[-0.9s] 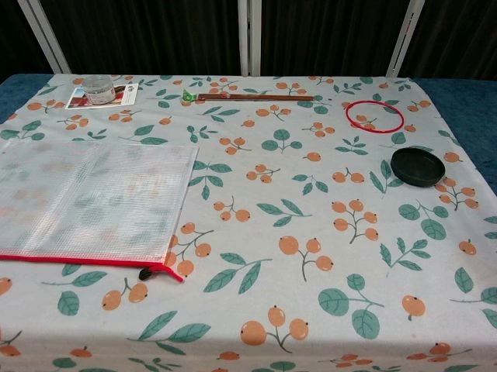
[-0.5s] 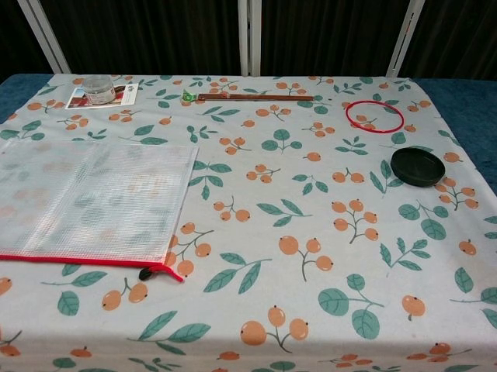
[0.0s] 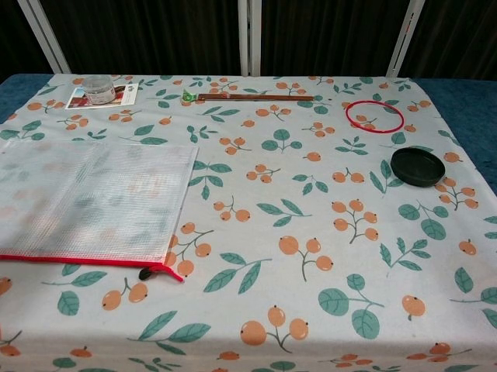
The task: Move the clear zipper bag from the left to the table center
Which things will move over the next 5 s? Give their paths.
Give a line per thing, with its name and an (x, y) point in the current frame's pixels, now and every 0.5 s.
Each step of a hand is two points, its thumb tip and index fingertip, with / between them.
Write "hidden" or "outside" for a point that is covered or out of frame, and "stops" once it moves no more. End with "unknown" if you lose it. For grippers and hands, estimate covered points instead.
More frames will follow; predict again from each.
clear mesh bag with red zipper: (68, 198) (68, 198) (68, 198) (68, 198) (68, 196) (51, 178) (56, 176) (62, 186) (71, 197) (72, 197) (66, 197)
left robot hand: outside (138, 265)/(180, 222) (161, 280)/(182, 253) (169, 277)/(176, 260) (170, 268)/(172, 263) (146, 175)/(147, 169) (126, 104)/(127, 97) (111, 67)/(108, 60) (82, 43)/(79, 39) (82, 44)/(79, 40) (70, 46)/(68, 42)
right robot hand: outside outside outside outside outside outside (379, 53)/(365, 0) (276, 55)/(245, 0) (193, 72)/(128, 9) (152, 98)/(104, 31) (120, 105)/(84, 33)

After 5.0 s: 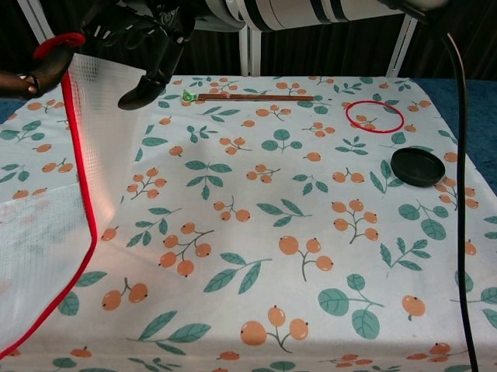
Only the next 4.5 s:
clear mesh bag with red zipper: (66, 197) (86, 185) (106, 147) (125, 116) (148, 79) (191, 74) (231, 79) (243, 101) (265, 176) (271, 204)
left robot hand: (70, 46)/(68, 42) (59, 52)/(58, 48) (59, 47)/(57, 53) (74, 53)/(72, 54) (78, 95)/(76, 88) (99, 168)/(99, 158) (85, 195)/(85, 187) (80, 196)/(92, 156) (26, 152)/(19, 108) outside
right robot hand: (120, 105)/(84, 33) (107, 80)/(89, 36) (106, 42)/(101, 27) (121, 7)/(119, 5) outside outside outside (294, 9)/(299, 8) (367, 154)/(300, 90) (452, 156)/(399, 98)

